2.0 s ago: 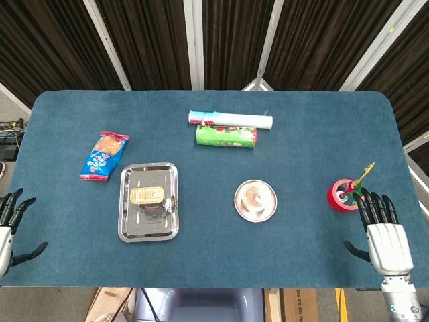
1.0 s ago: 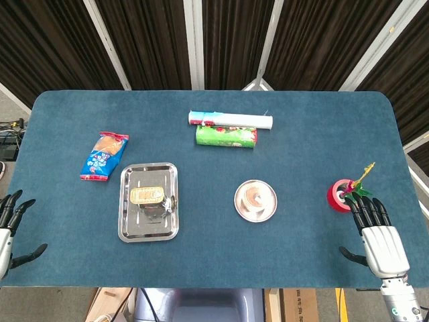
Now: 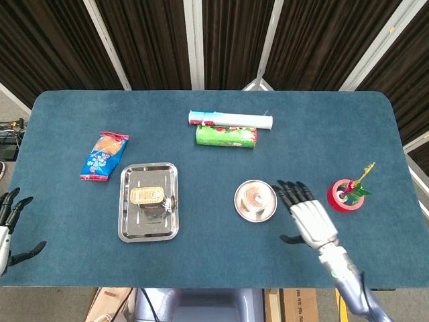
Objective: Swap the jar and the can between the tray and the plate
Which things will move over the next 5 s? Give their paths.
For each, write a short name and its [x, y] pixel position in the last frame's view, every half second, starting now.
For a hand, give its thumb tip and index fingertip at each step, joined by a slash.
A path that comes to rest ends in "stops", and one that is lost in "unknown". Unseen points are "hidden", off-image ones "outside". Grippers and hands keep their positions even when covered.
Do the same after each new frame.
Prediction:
small clear jar with brown contents: [255, 199] [255, 199] [255, 199] [256, 200] [251, 194] [221, 182] [212, 182] [206, 186] stops
left robot hand: [46, 242]/[33, 198] [41, 238]/[26, 195] [40, 235]/[24, 194] [40, 235]/[24, 195] [39, 235]/[24, 195] [32, 232]/[15, 193] [26, 232]/[7, 192] [33, 233]/[16, 193] [40, 234]/[27, 194] [73, 221]/[68, 179] [113, 212]/[116, 169]
right robot hand: [281, 237]/[272, 186] [253, 225]/[240, 178] [255, 217]/[245, 176] [256, 215]/[251, 183] [249, 208]/[243, 176] [221, 197]/[214, 164] [210, 197]/[204, 166] [221, 200]/[214, 164] [257, 200]/[252, 155] [317, 228]/[323, 180] [336, 238]/[347, 190]

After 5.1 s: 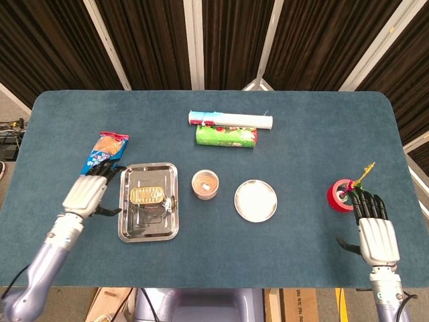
rectangular can with gold lid: [147, 197] [147, 197] [147, 197] [149, 195] [167, 196] [191, 206] [205, 214] [213, 219] stops
left robot hand: [121, 210]/[125, 168] [144, 218]/[152, 179] [144, 213]/[156, 183] [145, 209]/[156, 180] [165, 207]/[174, 181] [188, 219]/[199, 191] [200, 227]/[211, 198] [199, 232]/[209, 196] [198, 217]/[207, 179] [195, 202]/[202, 161] [196, 200]/[203, 160]
right robot hand: [337, 239]/[349, 191] [340, 237]/[353, 188] [342, 235]/[356, 189] [341, 235]/[357, 188] [342, 235]/[358, 187] [344, 234]/[361, 187] [345, 234]/[363, 187] [347, 234]/[365, 187] [348, 233]/[368, 186] [346, 233]/[365, 187] [345, 233]/[363, 187]

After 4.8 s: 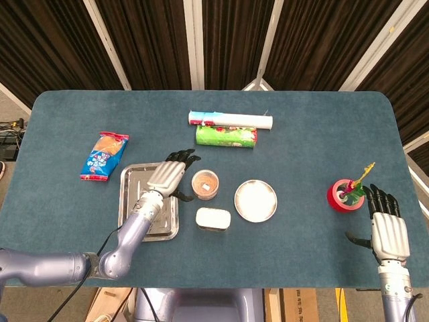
small clear jar with brown contents: [205, 185] [205, 185] [206, 185] [209, 187] [215, 184] [198, 175] [165, 185] [152, 195] [149, 199] stops
left robot hand: [194, 198]/[200, 158] [200, 202]/[207, 164] [198, 203]/[206, 166] [203, 203]/[214, 170] [210, 200]/[221, 169] [194, 192]/[205, 158] [161, 202]/[172, 169] [147, 212]/[158, 179] [138, 211]/[147, 171] [93, 220]/[88, 175] [66, 228]/[53, 182]
right robot hand: [345, 233]/[363, 187] [345, 232]/[363, 187] [344, 232]/[362, 187] [344, 233]/[361, 187] [343, 233]/[361, 187] [343, 234]/[360, 187] [341, 234]/[358, 188] [341, 234]/[358, 188] [340, 237]/[354, 190] [299, 243]/[301, 194] [248, 250]/[237, 201]

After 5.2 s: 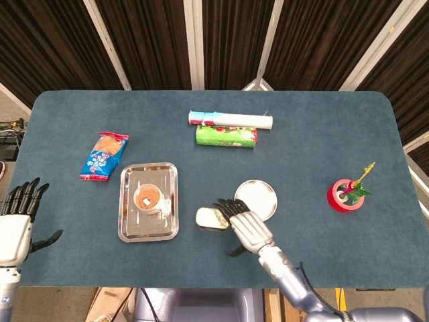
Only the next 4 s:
rectangular can with gold lid: [213, 219] [213, 222] [214, 217] [230, 203] [253, 188] [254, 193] [256, 197] stops
left robot hand: [62, 231]/[49, 184] [59, 229]/[46, 185] [57, 228]/[43, 185] [55, 226]/[41, 185] [54, 226]/[40, 185] [56, 226]/[42, 186] [55, 225]/[41, 185] [54, 229]/[41, 189] [54, 235]/[43, 195]
right robot hand: [227, 253]/[212, 205] [221, 241]/[212, 203] [221, 230]/[218, 199] [234, 216]/[234, 186] [253, 201]/[258, 173] [255, 205]/[259, 178] [258, 211]/[258, 175] [287, 219]/[291, 171] [322, 227]/[330, 178]

